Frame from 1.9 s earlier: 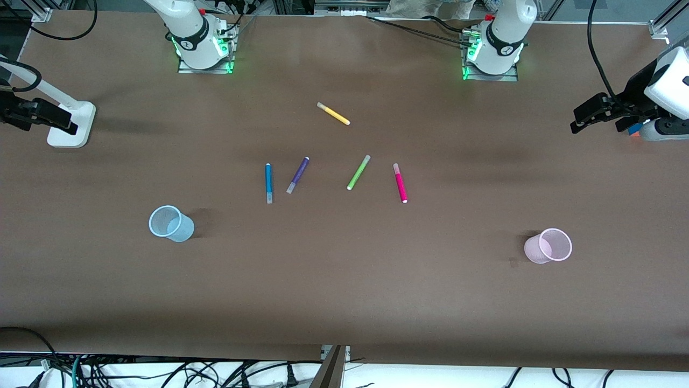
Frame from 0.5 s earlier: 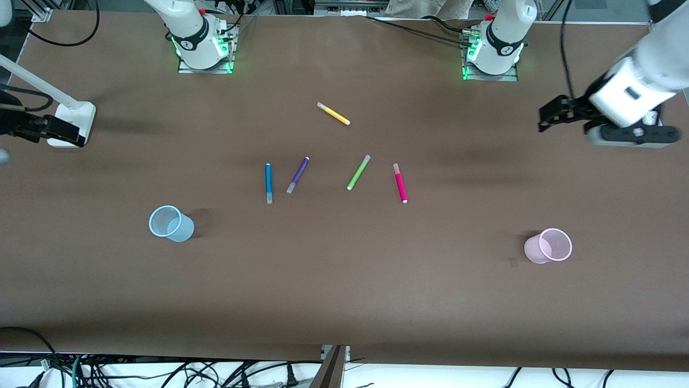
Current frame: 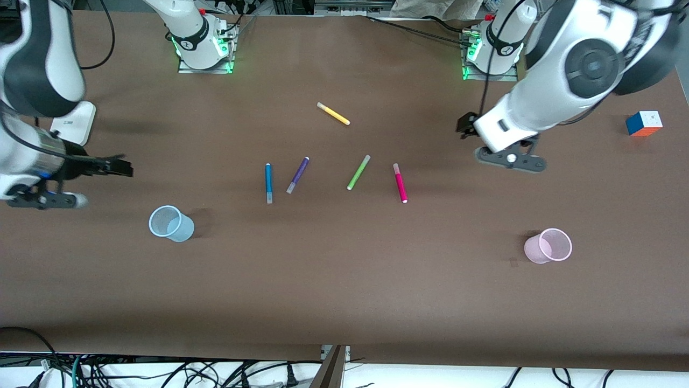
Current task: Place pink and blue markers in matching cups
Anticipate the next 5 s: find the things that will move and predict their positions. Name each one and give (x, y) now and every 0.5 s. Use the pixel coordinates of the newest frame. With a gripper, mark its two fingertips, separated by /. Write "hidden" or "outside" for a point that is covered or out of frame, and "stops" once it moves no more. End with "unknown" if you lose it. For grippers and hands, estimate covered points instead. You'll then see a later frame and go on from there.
blue marker: (269, 183) (269, 183) (269, 183) (269, 183) (269, 183) (269, 183) (268, 183) (264, 186) (230, 193) (198, 199) hidden
pink marker: (401, 183) (401, 183) (401, 183) (401, 183) (401, 183) (399, 183) (405, 184) (430, 188) hidden hidden hidden
robot's left gripper: (463, 135)/(501, 143) (399, 142)/(432, 147) (376, 149)/(405, 152) (392, 171)/(419, 170) (386, 170)/(410, 167) (393, 168)/(398, 167) (398, 167)/(403, 166) (424, 165)/(429, 165) (477, 157)/(483, 158) (529, 167)/(535, 169) (589, 187)/(594, 192)
robot's right gripper: (93, 172)/(130, 173) (142, 197)/(177, 194) (196, 214)/(228, 213) (239, 215)/(268, 213) (250, 204)/(278, 202) (251, 202)/(279, 200) (258, 201)/(275, 200) (263, 204)/(268, 204) (233, 216)/(238, 215) (200, 219)/(205, 216) (183, 225)/(187, 220)

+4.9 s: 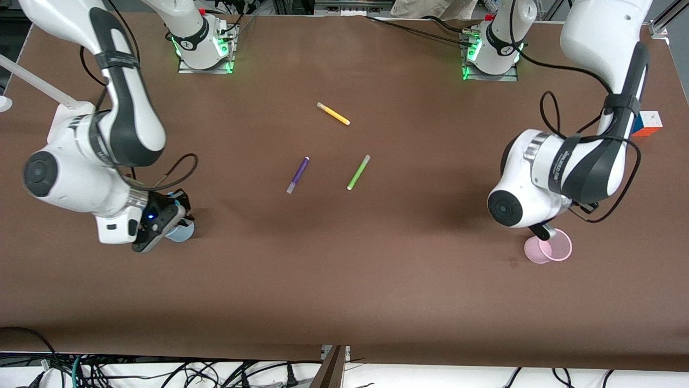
robot's left gripper: (583, 182)/(588, 187) (591, 208)/(595, 213) (587, 209)/(596, 221) (571, 203)/(597, 230) (542, 203)/(578, 216) (542, 193)/(583, 197) (567, 158)/(611, 161) (561, 129)/(604, 129) (567, 127)/(610, 126) (567, 129)/(610, 128) (564, 132)/(606, 131)
robot's right gripper: (187, 223)/(191, 219) (178, 230)/(181, 224) (173, 236)/(176, 230) (170, 229)/(172, 223) (168, 231)/(175, 212) (142, 224)/(160, 200) (117, 205)/(143, 193) (91, 170)/(126, 172) (78, 133)/(116, 137) (50, 117)/(90, 124) (47, 117)/(87, 123)

